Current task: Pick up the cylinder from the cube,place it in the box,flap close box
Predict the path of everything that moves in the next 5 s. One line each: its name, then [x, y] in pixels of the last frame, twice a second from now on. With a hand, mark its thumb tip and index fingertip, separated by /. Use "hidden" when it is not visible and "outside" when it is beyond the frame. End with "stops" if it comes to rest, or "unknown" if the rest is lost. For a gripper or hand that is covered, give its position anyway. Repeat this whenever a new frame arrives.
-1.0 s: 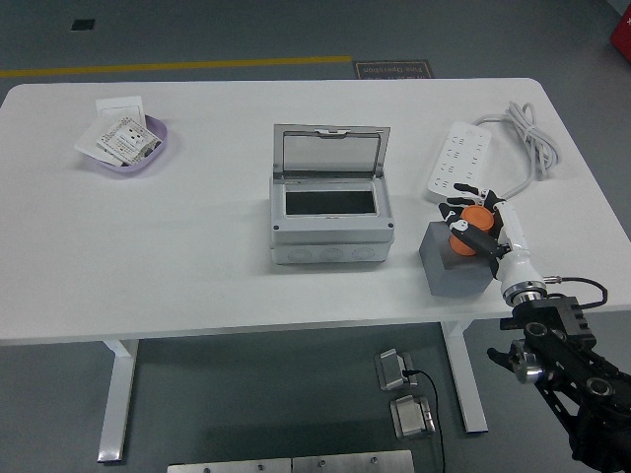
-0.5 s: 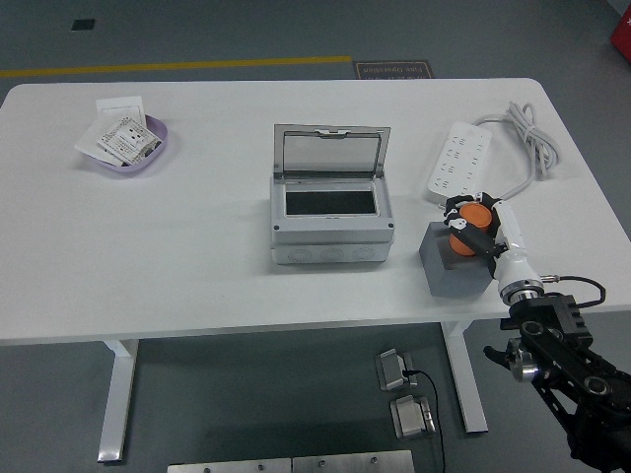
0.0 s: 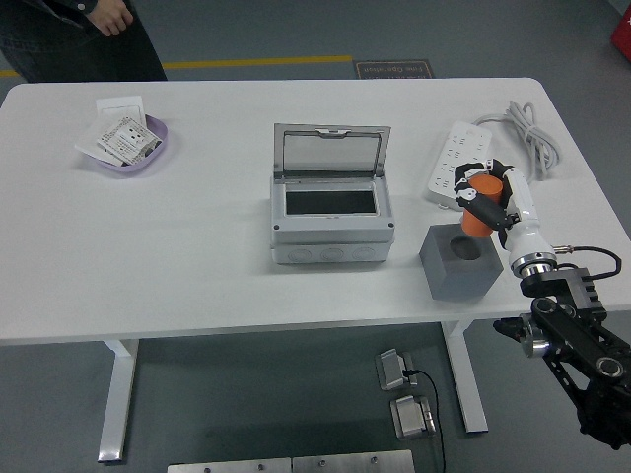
orange cylinder: [481, 206] [438, 175] [345, 176] [325, 184] [332, 188] [339, 189] [343, 201] stops
white and black robot hand: [458, 187]/[456, 183] [403, 168]/[401, 165] [314, 179]/[311, 170] [291, 185]/[288, 177] [296, 190]/[295, 182] [303, 192]/[302, 184] [293, 194]/[294, 171] [304, 181]/[316, 150] [302, 79]/[317, 40] [292, 98]/[309, 67] [300, 143]/[317, 114]
human hand on the left: [132, 19]/[125, 29] [221, 30]/[224, 52] [172, 64]/[170, 72] [278, 115]/[269, 143] [301, 127]/[296, 166] stops
human hand on the right: outside [308, 19]/[317, 28] [299, 48]/[302, 56] [328, 113]/[335, 137] [332, 129]/[341, 160] [331, 130]/[341, 164] stops

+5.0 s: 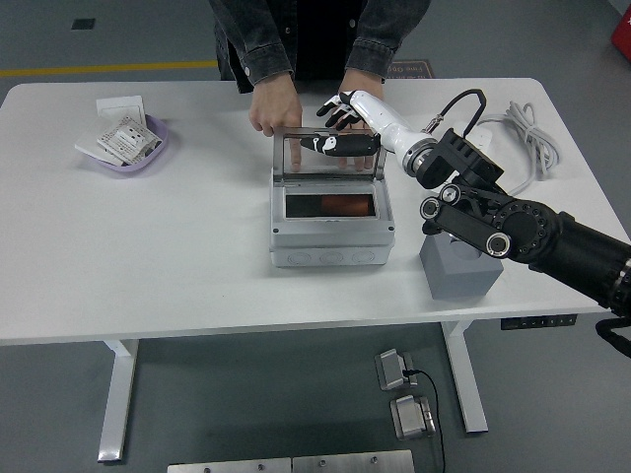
transparent box flap: [330, 154] [329, 178] [328, 212] [336, 207] stops
white and black robot hand: [300, 143]/[317, 114] [305, 183]/[317, 151] [308, 213]/[318, 179] [342, 184]/[355, 148] [400, 144]/[417, 113] [496, 125]/[498, 97] [555, 144]/[539, 106] [553, 148]/[534, 110] [553, 149]/[534, 111] [550, 156]/[531, 120] [547, 159]/[527, 124]
human hand on the left: [300, 126]/[296, 170] [300, 128]/[296, 170] [289, 111]/[285, 149] [245, 44]/[241, 65] outside outside outside outside outside outside outside
human hand on the right: [333, 128]/[342, 168] [333, 127]/[342, 164] [332, 131]/[342, 160] [326, 135]/[343, 154] outside outside outside outside outside outside outside

